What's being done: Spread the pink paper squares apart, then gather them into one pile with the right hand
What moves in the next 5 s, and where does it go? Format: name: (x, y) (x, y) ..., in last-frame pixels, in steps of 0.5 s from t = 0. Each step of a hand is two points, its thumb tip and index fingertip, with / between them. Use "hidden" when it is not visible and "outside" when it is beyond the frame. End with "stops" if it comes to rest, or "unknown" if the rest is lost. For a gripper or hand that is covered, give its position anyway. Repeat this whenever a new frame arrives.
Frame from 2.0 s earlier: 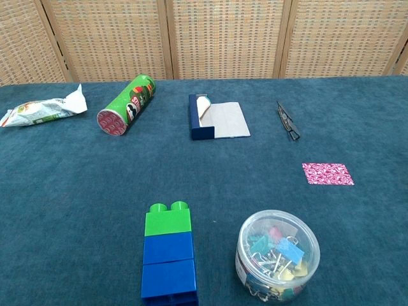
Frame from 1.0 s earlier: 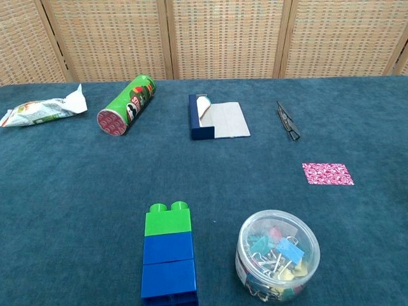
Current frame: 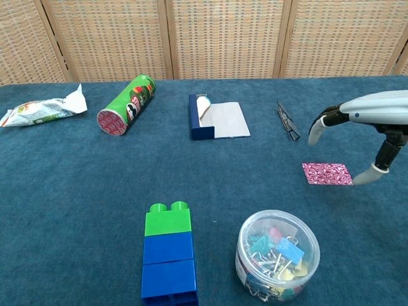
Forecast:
pink patterned paper square: (328, 174) (328, 174) (328, 174) (333, 173) (350, 173) (353, 173) (354, 173) (364, 173) (377, 172) stops
pink patterned paper square: (328, 174) (328, 174) (328, 174) (330, 174) (336, 174) (337, 174) stops
right robot hand: (354, 182)/(312, 143) (360, 199)/(315, 164) (365, 207)/(321, 174) (375, 208)/(331, 177) (395, 204)/(352, 173) (406, 196)/(366, 165) (392, 201)/(350, 172) (399, 206)/(355, 176) (407, 207)/(374, 177) (407, 202)/(377, 171) (401, 201)/(362, 171)

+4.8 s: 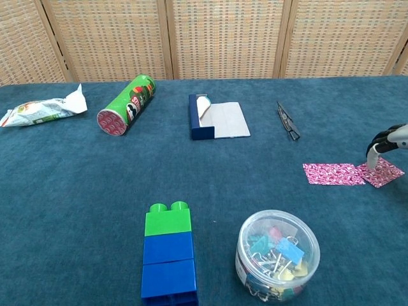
pink patterned paper square: (339, 175) (339, 175) (341, 178) (344, 187) (348, 194) (349, 195) (349, 195) (353, 199) (359, 205) stops
right robot hand: (407, 200)/(371, 169) (390, 203)/(348, 174) (391, 210)/(347, 180) (396, 220)/(348, 189) (403, 234)/(352, 201) (404, 231)/(352, 197) (406, 227)/(355, 195) (407, 233)/(362, 201) (407, 239)/(369, 207) (383, 205)/(346, 176) (355, 188)/(325, 161)

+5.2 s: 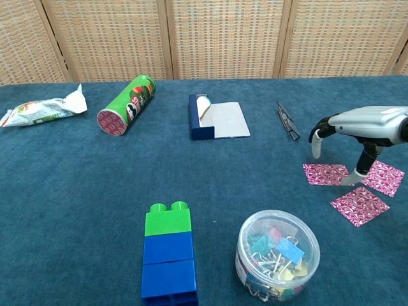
robot's right hand: (325, 155) (324, 155) (327, 158) (330, 158) (331, 151) (330, 156) (328, 155) (329, 155) (331, 158) (333, 160) (330, 156)

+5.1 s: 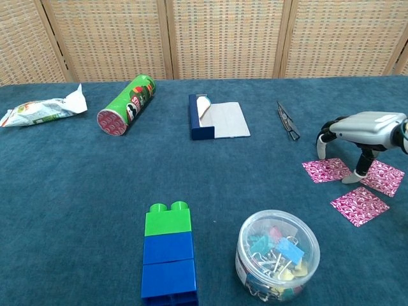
pink patterned paper square: (327, 170) (327, 170) (327, 170) (327, 170) (329, 168) (339, 160) (360, 159) (375, 169) (379, 174) stops
right robot hand: (343, 181)/(322, 159) (342, 180)/(323, 159) (342, 181)/(323, 159) (342, 181)/(323, 159) (343, 179)/(324, 157) (353, 171)/(334, 149) (375, 170)/(354, 147) (392, 179)/(368, 156) (399, 182)/(380, 162) (399, 183)/(379, 161) (392, 197)/(369, 172)

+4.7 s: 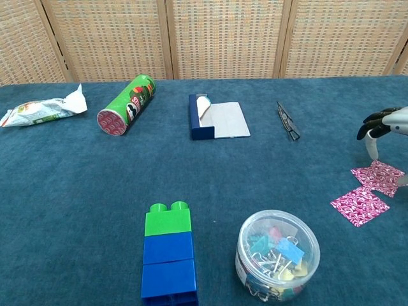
right robot hand: (397, 182)/(375, 159) (389, 207)/(366, 180) (377, 214)/(355, 187) (376, 215)/(353, 188) (374, 215)/(350, 188) (371, 212)/(340, 182) (374, 217)/(340, 185) (376, 220)/(346, 191) (376, 222)/(347, 193) (375, 222)/(348, 194) (378, 218)/(353, 190)

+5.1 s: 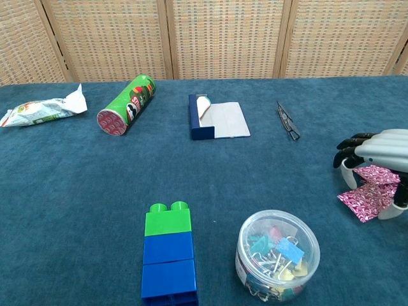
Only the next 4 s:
pink patterned paper square: (367, 201) (371, 188) (373, 178) (374, 170) stops
right robot hand: (379, 217)/(354, 189) (383, 202)/(358, 175) (386, 192)/(362, 165) (386, 181)/(365, 156) (388, 177)/(367, 153) (392, 178)/(366, 152) (390, 169)/(364, 141) (391, 145)/(371, 115) outside

